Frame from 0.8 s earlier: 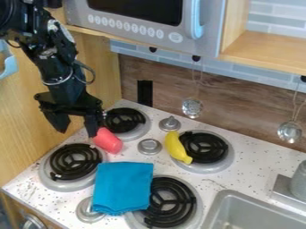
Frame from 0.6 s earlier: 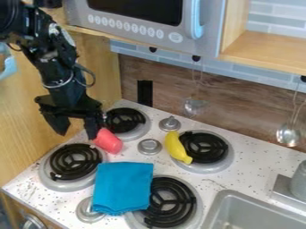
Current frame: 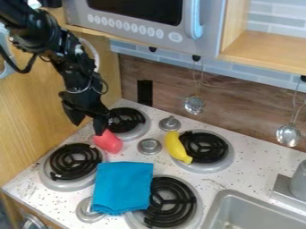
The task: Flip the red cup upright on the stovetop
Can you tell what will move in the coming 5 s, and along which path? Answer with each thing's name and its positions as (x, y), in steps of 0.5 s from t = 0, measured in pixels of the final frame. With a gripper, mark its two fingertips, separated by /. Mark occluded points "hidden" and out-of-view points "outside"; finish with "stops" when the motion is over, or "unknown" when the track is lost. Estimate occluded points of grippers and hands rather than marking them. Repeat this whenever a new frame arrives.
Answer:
red plastic cup: (107, 140) (107, 140) (107, 140) (107, 140) (107, 140) (110, 142) (112, 141) (116, 140) (120, 138) (123, 136) (114, 127)
black robot gripper: (77, 125)/(99, 135) (91, 119)/(109, 129) (92, 124)/(110, 132) (93, 129)/(111, 135) (94, 132)/(113, 137) (96, 138)/(117, 143) (97, 141)/(119, 148) (102, 142)/(121, 147) (106, 139)/(124, 142) (110, 134)/(124, 137) (107, 125)/(116, 129)

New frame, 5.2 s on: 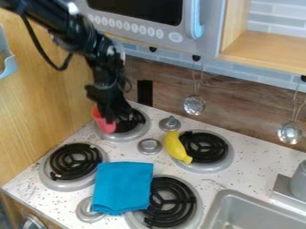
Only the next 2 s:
red plastic cup: (104, 120) (113, 128) (117, 135) (117, 140) (118, 144)
black robot gripper: (103, 117)/(110, 123) (112, 125)/(119, 132) (116, 132)/(123, 140) (115, 136)/(122, 143) (114, 138)/(123, 145)

